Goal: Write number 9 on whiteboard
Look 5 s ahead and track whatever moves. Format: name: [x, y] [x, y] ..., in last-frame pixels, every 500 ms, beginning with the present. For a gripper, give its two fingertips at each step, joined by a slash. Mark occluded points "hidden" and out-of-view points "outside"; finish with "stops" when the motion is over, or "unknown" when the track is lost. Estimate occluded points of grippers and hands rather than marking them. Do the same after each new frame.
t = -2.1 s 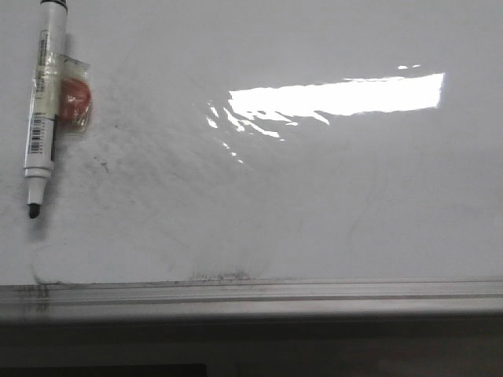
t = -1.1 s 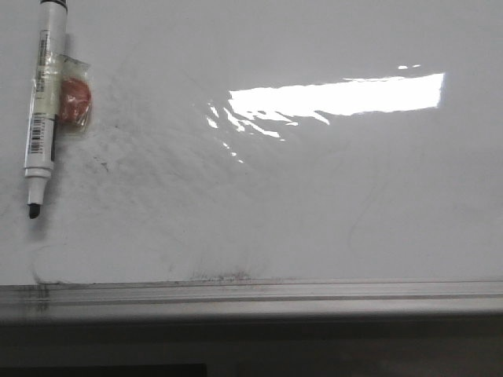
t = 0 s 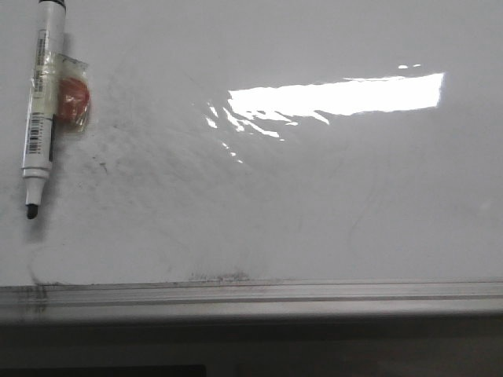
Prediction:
white marker with taped red magnet: [47, 104] [47, 104] [47, 104] [47, 104] [47, 104] [62, 103] [99, 105] [162, 119] [164, 124] [166, 128] [200, 47]
left black gripper: outside outside outside outside [46, 111]/[28, 112] [59, 137]/[43, 135] [86, 178]/[71, 164] [121, 210]/[106, 177] [128, 212]/[114, 175] [135, 214]/[123, 173] [58, 151]/[39, 97]
right black gripper: outside outside outside outside outside outside outside outside outside [191, 90]/[228, 91] [237, 9]/[271, 16]

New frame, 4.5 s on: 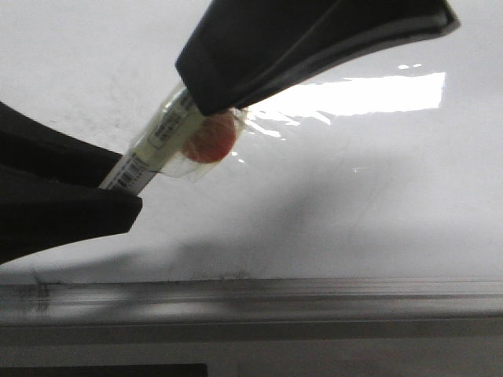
white marker with taped red magnet: [166, 128] [200, 47] [229, 3] [253, 8] [289, 63] [200, 94] [144, 92] [114, 81] [72, 93] [66, 109] [63, 113]
left black gripper: [135, 214]/[123, 173] [58, 151]/[39, 97] outside outside outside [92, 141]/[67, 88] [146, 169]/[121, 122] [128, 139]/[99, 125] [96, 141]/[68, 140] [97, 150]/[64, 157] [81, 118]/[32, 153]
right black gripper: [191, 90]/[228, 91] [237, 9]/[271, 16] outside outside [304, 21]/[336, 30] [212, 46]/[253, 57] [154, 38]/[213, 55] [126, 24]/[220, 48] [123, 37]/[234, 64] [119, 45]/[239, 76] [177, 27]/[236, 46]

